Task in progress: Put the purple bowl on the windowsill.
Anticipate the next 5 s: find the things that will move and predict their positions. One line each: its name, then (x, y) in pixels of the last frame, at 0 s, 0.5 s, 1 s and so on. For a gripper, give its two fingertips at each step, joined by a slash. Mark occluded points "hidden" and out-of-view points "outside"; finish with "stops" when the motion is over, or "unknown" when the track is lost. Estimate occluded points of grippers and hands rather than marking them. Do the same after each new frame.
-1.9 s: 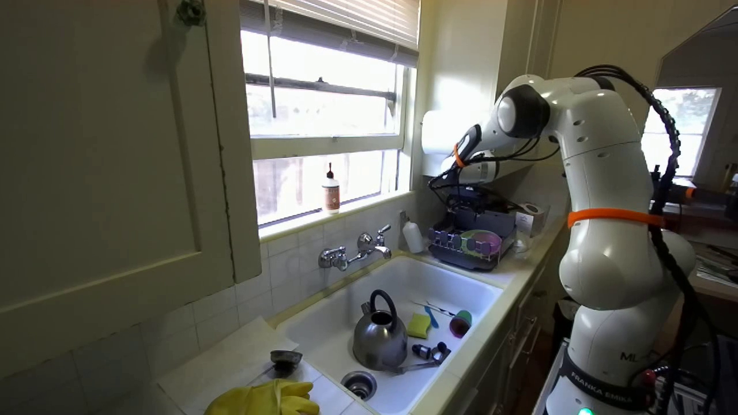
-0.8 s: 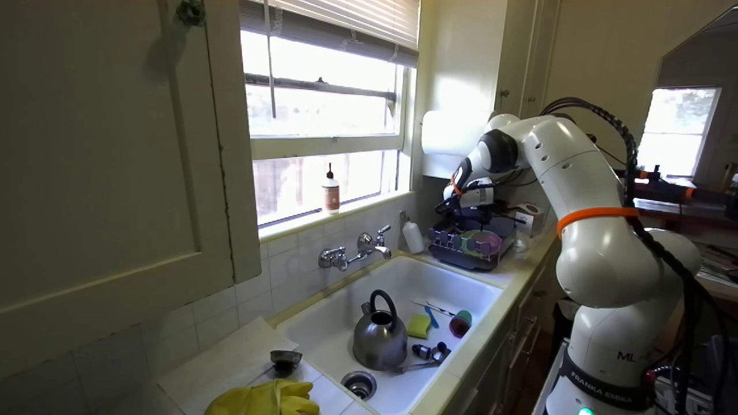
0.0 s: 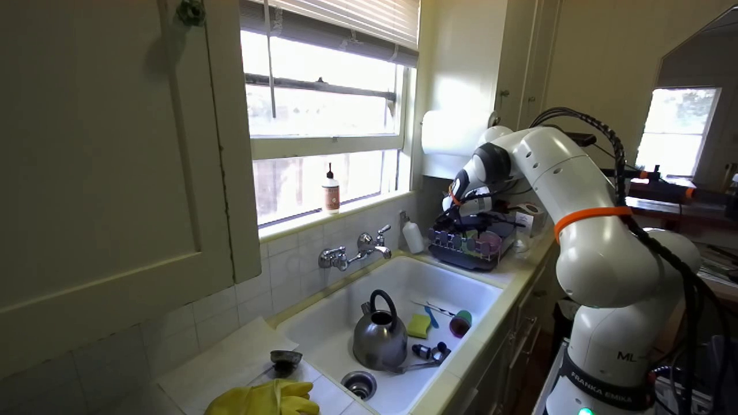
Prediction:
purple bowl: (487, 243) (487, 240) (485, 232) (482, 224) (475, 217) (462, 216) (446, 211) (436, 206) (430, 203) (412, 195) (399, 193)
gripper: (479, 237)/(465, 238) (473, 238)/(471, 238) (473, 231)/(472, 231) (470, 221)/(470, 221) (464, 212)/(463, 212) (452, 213)/(451, 213) (434, 209)/(434, 209) (424, 205)/(424, 206) (424, 205)/(424, 206) (406, 199)/(406, 200) (397, 192)/(397, 192)

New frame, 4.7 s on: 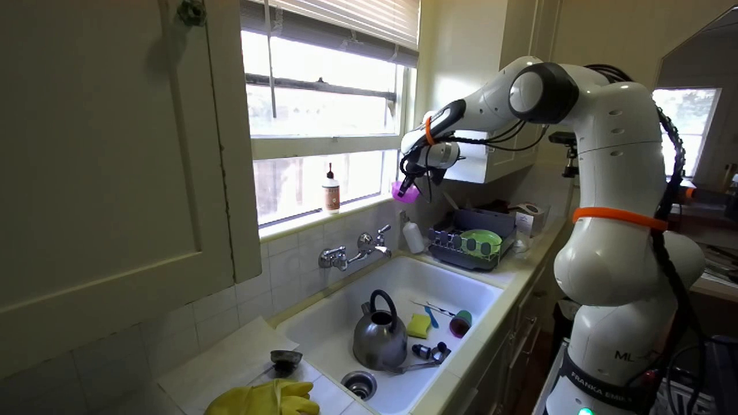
purple bowl: (405, 193) (396, 193) (387, 193) (378, 194) (372, 198) (367, 202) (366, 201) (363, 200) stops
gripper: (401, 196)/(401, 197) (397, 193)/(397, 194) (394, 196)/(394, 197) (384, 199)/(384, 199) (379, 202)/(380, 203) (375, 205)/(376, 205) (376, 205)/(376, 205) (371, 203)/(372, 203) (366, 204)/(367, 204) (362, 199)/(368, 205) (360, 189)/(371, 203)

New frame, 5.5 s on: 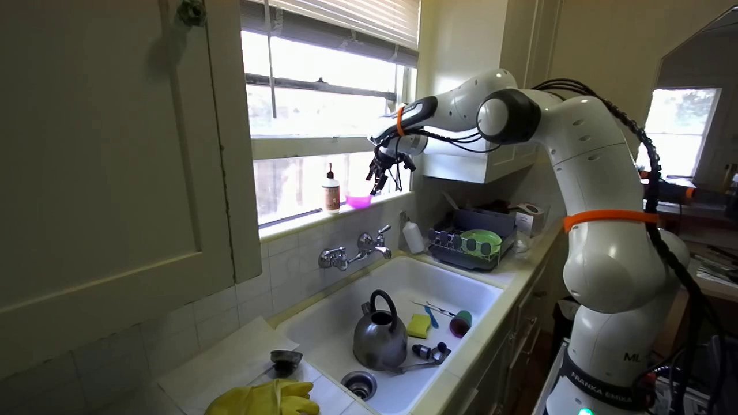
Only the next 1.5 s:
gripper: (368, 182)/(373, 195) (378, 184)/(377, 195) (384, 185)/(379, 194) (390, 187)/(383, 195)

